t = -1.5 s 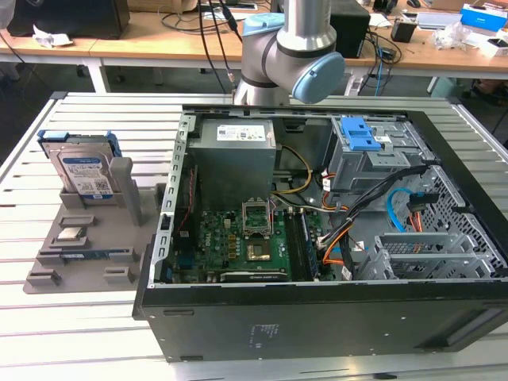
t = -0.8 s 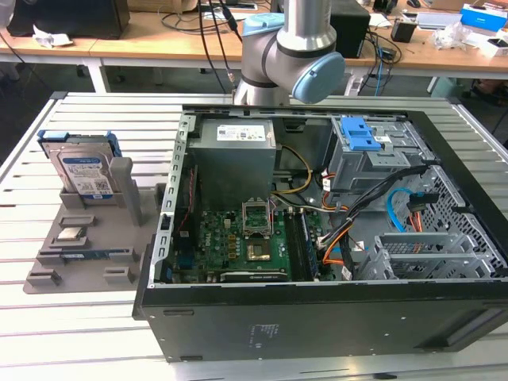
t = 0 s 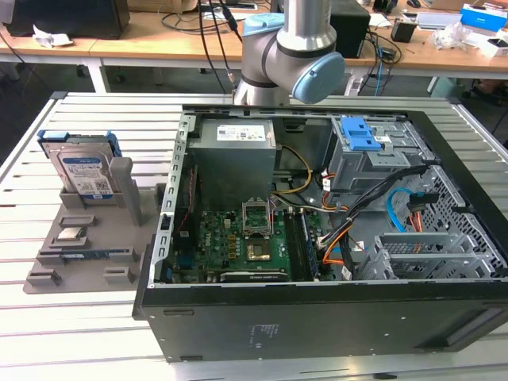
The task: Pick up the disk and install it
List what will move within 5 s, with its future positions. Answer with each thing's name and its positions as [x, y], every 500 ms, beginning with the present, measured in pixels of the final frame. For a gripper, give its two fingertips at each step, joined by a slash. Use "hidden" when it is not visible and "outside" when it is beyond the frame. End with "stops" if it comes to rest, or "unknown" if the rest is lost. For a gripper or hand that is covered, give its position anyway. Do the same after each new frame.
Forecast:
black two-finger gripper: outside outside outside outside outside outside outside outside [0, 113]/[11, 94] [2, 118]/[19, 97] [5, 124]/[26, 99]

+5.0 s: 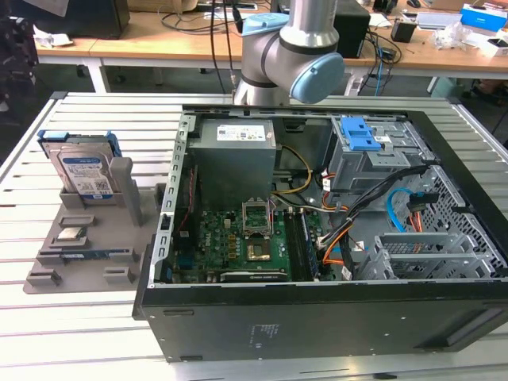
black two-finger gripper: [5, 124]/[26, 99] [19, 133]/[38, 107] [34, 141]/[50, 116] [48, 150]/[61, 124] [53, 152]/[66, 127] [56, 152]/[68, 129] [59, 152]/[71, 130] [63, 152]/[74, 133] [69, 157]/[78, 138] [72, 163]/[81, 144] [75, 168]/[84, 149]

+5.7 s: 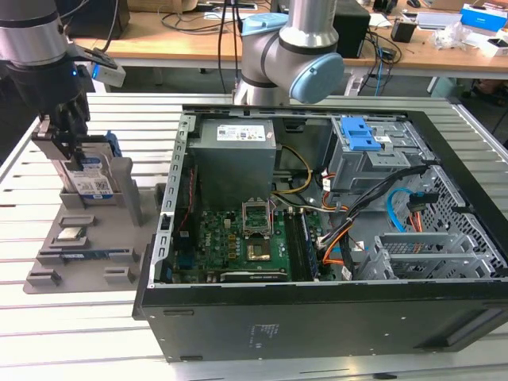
hard disk in blue caddy: [86, 169] [87, 168] [87, 168] [87, 168] [86, 168] [85, 164] [84, 161] [83, 157] [82, 153] [81, 148] [80, 144]
black two-finger gripper: [76, 171]/[85, 151] [78, 167]/[82, 158] [78, 167]/[82, 158] [78, 167]/[82, 158] [77, 167]/[81, 157] [76, 164]/[80, 154] [75, 160]/[79, 151] [73, 156]/[77, 146] [71, 151]/[76, 142] [70, 147]/[74, 137] [68, 143]/[73, 133]

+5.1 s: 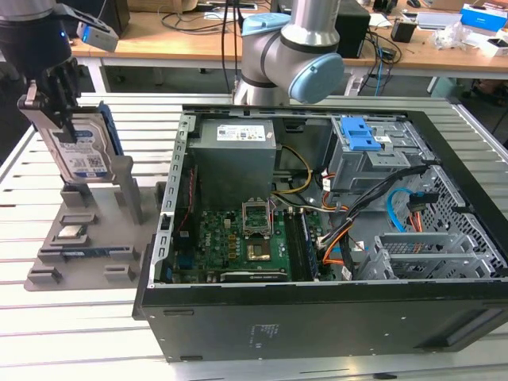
hard disk in blue caddy: [80, 144] [79, 139] [78, 134] [76, 129] [75, 124] [74, 118] [74, 113] [73, 109] [72, 106] [71, 102] [71, 99]
black two-finger gripper: [68, 142]/[73, 133] [67, 137]/[72, 127] [66, 131]/[71, 122] [64, 125]/[69, 117] [63, 120]/[68, 112] [62, 115]/[67, 107] [61, 110]/[66, 101] [60, 106]/[65, 97] [59, 102]/[64, 93] [59, 98]/[63, 89] [58, 94]/[63, 86]

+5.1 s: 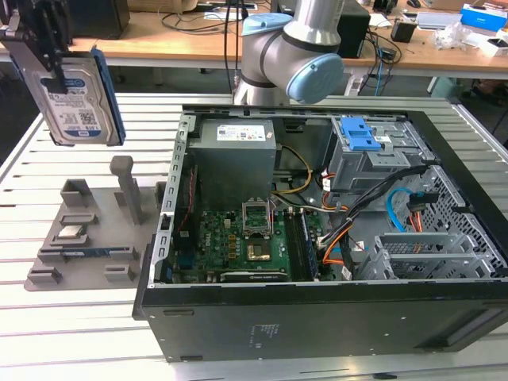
hard disk in blue caddy: [71, 98] [70, 93] [68, 88] [67, 82] [66, 76] [64, 69] [62, 61] [62, 54] [60, 47] [59, 41] [58, 36]
black two-finger gripper: [58, 93]/[63, 85] [57, 87]/[62, 80] [56, 82]/[60, 74] [54, 77]/[59, 69] [53, 70]/[58, 62] [50, 62]/[55, 54] [47, 52]/[53, 45] [45, 44]/[51, 38] [43, 37]/[49, 30] [41, 29]/[46, 23] [39, 22]/[44, 16]

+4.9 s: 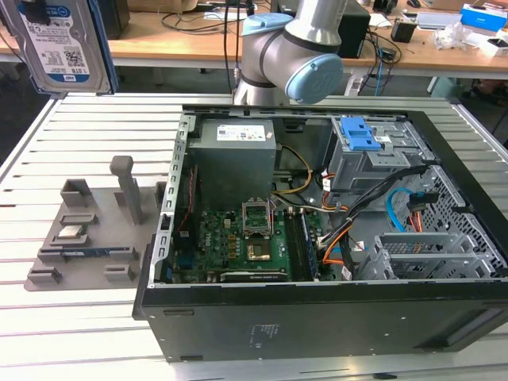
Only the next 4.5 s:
hard disk in blue caddy: [58, 37] [57, 33] [56, 27] [55, 21] [54, 17] [53, 13] [53, 9] [52, 7] [52, 6] [61, 6]
black two-finger gripper: [39, 23]/[44, 17] [37, 17]/[43, 11] [36, 8]/[41, 4] outside outside outside outside outside outside outside

